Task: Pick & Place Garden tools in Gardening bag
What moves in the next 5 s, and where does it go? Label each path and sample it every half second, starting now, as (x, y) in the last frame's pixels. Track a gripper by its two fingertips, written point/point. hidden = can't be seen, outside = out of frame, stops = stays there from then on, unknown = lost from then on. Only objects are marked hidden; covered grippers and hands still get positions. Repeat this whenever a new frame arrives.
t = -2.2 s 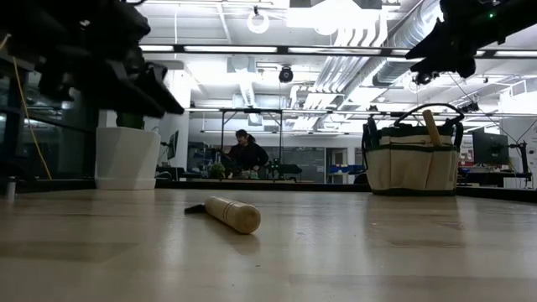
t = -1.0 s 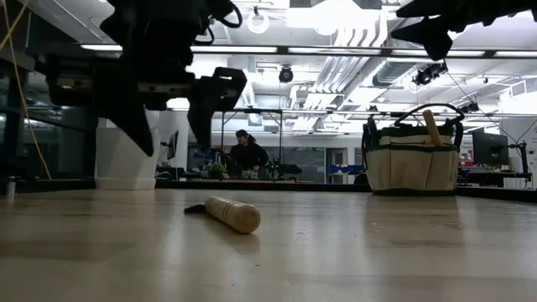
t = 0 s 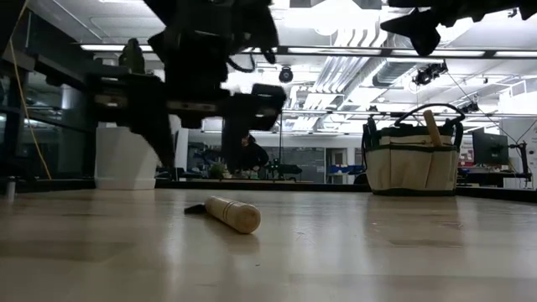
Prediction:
small wooden-handled trowel: (225, 214) (225, 214) (225, 214) (220, 214) (216, 215) (253, 181) (303, 98) (294, 21) (284, 4) stops
robot's left gripper: (224, 172)/(167, 172) (239, 187)/(188, 190) (233, 203)/(186, 204) (218, 201)/(196, 201) (214, 214)/(198, 213) (239, 188)/(229, 189) (312, 96)/(310, 99) (305, 8)/(307, 11) outside stops
robot's right gripper: (388, 5)/(381, 26) (382, 3)/(374, 24) outside/(374, 20) outside/(375, 19) outside/(375, 22) outside/(375, 22) outside/(367, 15) outside outside outside outside

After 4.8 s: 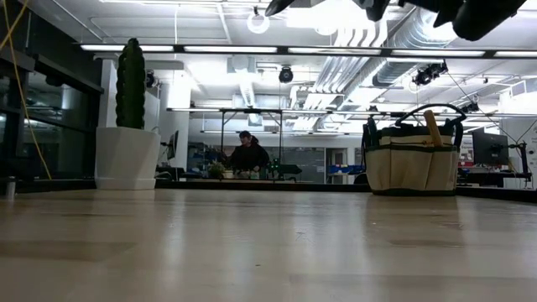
small wooden-handled trowel: (284, 3) (284, 3) (282, 3) (283, 4) (288, 6) (310, 9) (347, 27) (380, 68) (408, 95) (409, 106) (404, 116)
robot's left gripper: outside outside outside outside outside (292, 5)/(297, 12) (266, 17)/(264, 16) (227, 41)/(217, 31) (201, 66)/(186, 54) stops
robot's right gripper: outside outside outside outside outside outside outside (370, 35)/(370, 36) (397, 78)/(396, 76) (397, 83)/(396, 82) (387, 96)/(385, 95)

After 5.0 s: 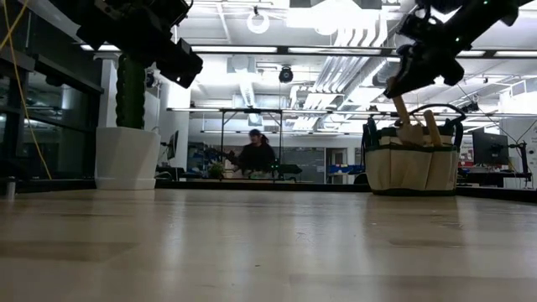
small wooden-handled trowel: (404, 116) (399, 130) (401, 131) (403, 132) (404, 132) (404, 134) (406, 138) stops
robot's left gripper: (199, 69)/(185, 58) (199, 69)/(185, 58) (197, 73)/(182, 61) (196, 73)/(181, 62) (193, 77)/(179, 65) (193, 77)/(179, 65) (193, 78)/(178, 66) (193, 78)/(178, 66) (201, 85)/(190, 76) stops
robot's right gripper: (387, 96)/(385, 95) (381, 113)/(380, 112) (383, 115)/(383, 114) (384, 115)/(385, 114) (386, 115)/(387, 114) (388, 116)/(396, 112) (386, 111)/(400, 111) (391, 86)/(405, 91) (378, 70)/(390, 83) (387, 71)/(399, 82) (406, 88)/(413, 87)

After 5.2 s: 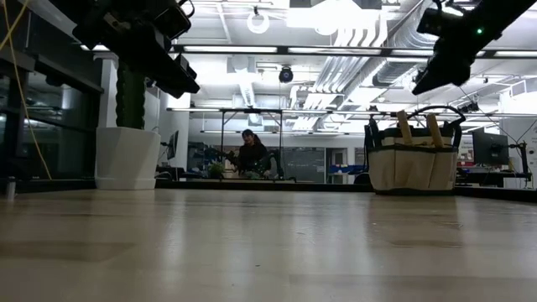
small wooden-handled trowel: (409, 142) (409, 142) (409, 142) (407, 142) (395, 142) (365, 140) (335, 138) (300, 133) (265, 130) (240, 129) (226, 130)
beige and green gardening bag: (413, 158) (413, 158) (413, 158) (413, 158) (407, 156) (388, 154) (369, 151) (341, 147) (311, 145) (287, 143) (271, 142)
robot's left gripper: (197, 89)/(186, 79) (197, 90)/(185, 80) (197, 89)/(186, 80) (197, 89)/(185, 80) (196, 90)/(185, 81) (195, 91)/(184, 81) (195, 91)/(184, 81) (195, 91)/(183, 82) (198, 88)/(186, 79) (217, 69)/(208, 60) (223, 68)/(217, 60)
robot's right gripper: (415, 93)/(419, 83) (424, 109)/(423, 93) (429, 114)/(432, 99) (427, 116)/(428, 109) (409, 109)/(409, 109) (387, 103)/(387, 103) (355, 82)/(355, 82) (312, 79)/(312, 79) (288, 69)/(288, 69) (255, 66)/(256, 66) (250, 63)/(250, 63)

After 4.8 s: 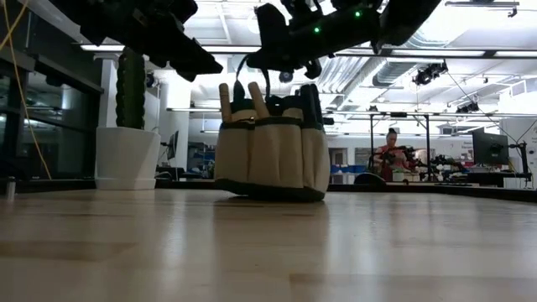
small wooden-handled trowel: (228, 128) (223, 132) (217, 135) (225, 132) (236, 128) stops
robot's left gripper: (221, 69)/(213, 61) (233, 74)/(227, 67) (241, 87)/(237, 81) (240, 87)/(236, 82) (240, 89)/(235, 83) (232, 102)/(228, 97) (230, 105)/(226, 100) stops
robot's right gripper: (250, 62)/(250, 62) (245, 70)/(245, 71) (244, 72)/(245, 73) (243, 55)/(252, 63) (249, 51)/(258, 63) (255, 63)/(261, 70) (285, 40)/(291, 49) (318, 98)/(333, 104) (300, 109)/(313, 118) (300, 114)/(311, 124) (295, 121)/(304, 129)

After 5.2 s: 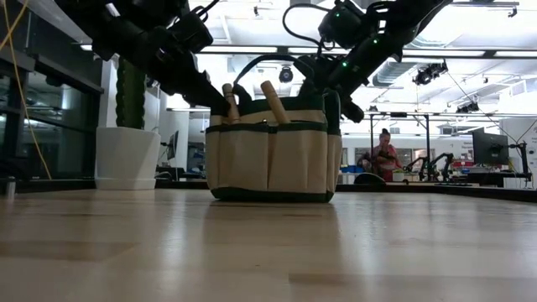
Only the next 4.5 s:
robot's left gripper: (229, 107)/(224, 102) (224, 116)/(220, 113) (221, 121)/(221, 122) (226, 112)/(229, 113) (238, 125)/(242, 128) (245, 117)/(249, 119) (246, 115)/(250, 116) (244, 119)/(249, 120) (241, 124)/(244, 126) (223, 119)/(225, 120)
robot's right gripper: (295, 122)/(304, 128) (300, 125)/(300, 125) (305, 108)/(305, 109) (318, 114)/(318, 114) (320, 106)/(320, 107) (313, 85)/(314, 86) (315, 83)/(316, 84) (321, 91)/(322, 92) (322, 66)/(330, 80) (365, 44)/(370, 61)

